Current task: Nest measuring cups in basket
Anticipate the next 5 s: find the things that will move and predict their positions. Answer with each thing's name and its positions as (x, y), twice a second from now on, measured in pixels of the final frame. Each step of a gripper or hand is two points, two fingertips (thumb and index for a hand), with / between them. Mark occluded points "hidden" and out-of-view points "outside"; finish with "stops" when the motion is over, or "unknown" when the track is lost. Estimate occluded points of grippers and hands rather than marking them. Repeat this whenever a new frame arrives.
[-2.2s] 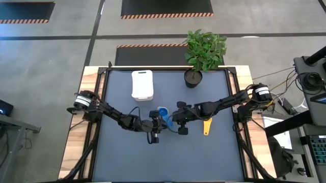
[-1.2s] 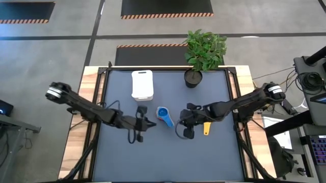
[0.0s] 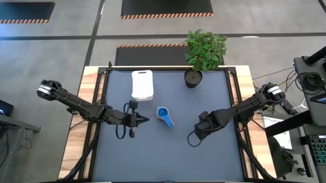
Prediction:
yellow measuring cup: hidden (207, 125) (206, 123) (203, 122) (195, 119) (180, 114) (167, 113) (165, 114) stops
robot's right gripper: (205, 132)/(208, 130) (204, 128)/(211, 125) (202, 127)/(208, 125) (203, 126)/(207, 125) (196, 125)/(199, 122) (181, 118)/(184, 114) (168, 117)/(171, 113) (167, 118)/(170, 114) (167, 118)/(170, 114) (174, 113)/(175, 111) (176, 116)/(176, 115)

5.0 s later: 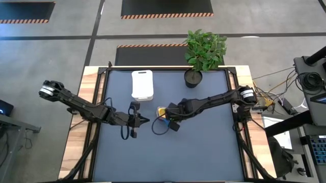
robot's left gripper: (150, 120)/(150, 120) (150, 120)/(150, 120) (146, 120)/(146, 120) (140, 117)/(140, 117) (142, 114)/(142, 114) (150, 114)/(150, 118) (157, 114)/(157, 122) (161, 111)/(160, 120) (162, 113)/(160, 122) (163, 114)/(162, 120) (163, 113)/(162, 118)
robot's right gripper: (176, 116)/(176, 115) (173, 118)/(173, 118) (175, 115)/(175, 115) (173, 114)/(173, 114) (167, 118)/(168, 116) (167, 120)/(168, 114) (171, 117)/(172, 109) (174, 115)/(175, 107) (175, 112)/(177, 103) stops

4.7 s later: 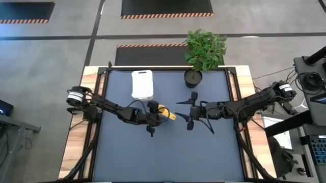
yellow measuring cup: (166, 112) (165, 112) (164, 112) (164, 110) (164, 109) (163, 109) (163, 109) (163, 109) (152, 88) (146, 79) (145, 83)
gray measuring cup: (164, 113) (164, 113) (162, 112) (162, 111) (162, 110) (162, 110) (162, 110) (162, 110) (151, 89) (144, 80) (144, 83)
robot's left gripper: (162, 113)/(161, 118) (162, 113)/(161, 118) (160, 112)/(159, 117) (160, 113)/(159, 116) (160, 112)/(159, 116) (159, 112)/(159, 115) (159, 112)/(159, 115) (160, 112)/(159, 116) (153, 101)/(152, 104) (143, 84)/(145, 87) (144, 87)/(144, 91)

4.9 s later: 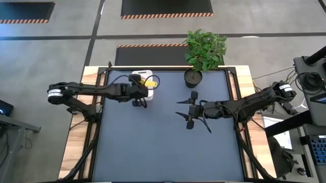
human hand: outside outside outside (110, 182)/(108, 178) (117, 182)/(111, 179) (122, 181)/(113, 180) (117, 181)/(110, 179) outside outside outside outside
robot's left gripper: (142, 85)/(142, 88) (138, 83)/(137, 86) (137, 79)/(135, 82) (139, 83)/(137, 86) (140, 84)/(138, 87) (140, 85)/(138, 88) (139, 83)/(137, 87) (140, 81)/(138, 86) (144, 106)/(144, 107) (134, 107)/(134, 107) (127, 106)/(127, 106)
robot's right gripper: (176, 111)/(177, 103) (176, 111)/(177, 103) (176, 111)/(177, 103) (176, 111)/(177, 103) (176, 111)/(177, 103) (176, 111)/(177, 103) (176, 111)/(177, 103) (176, 111)/(177, 103) (181, 108)/(182, 100) (189, 100)/(191, 92) (199, 97)/(202, 90)

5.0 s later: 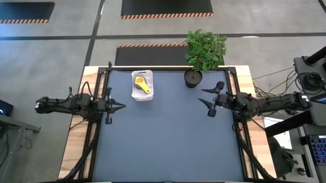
robot's right gripper: (199, 97)/(202, 90) (207, 97)/(209, 89) (211, 94)/(213, 89) (213, 98)/(214, 95) (217, 98)/(217, 96) (213, 98)/(213, 96) stops

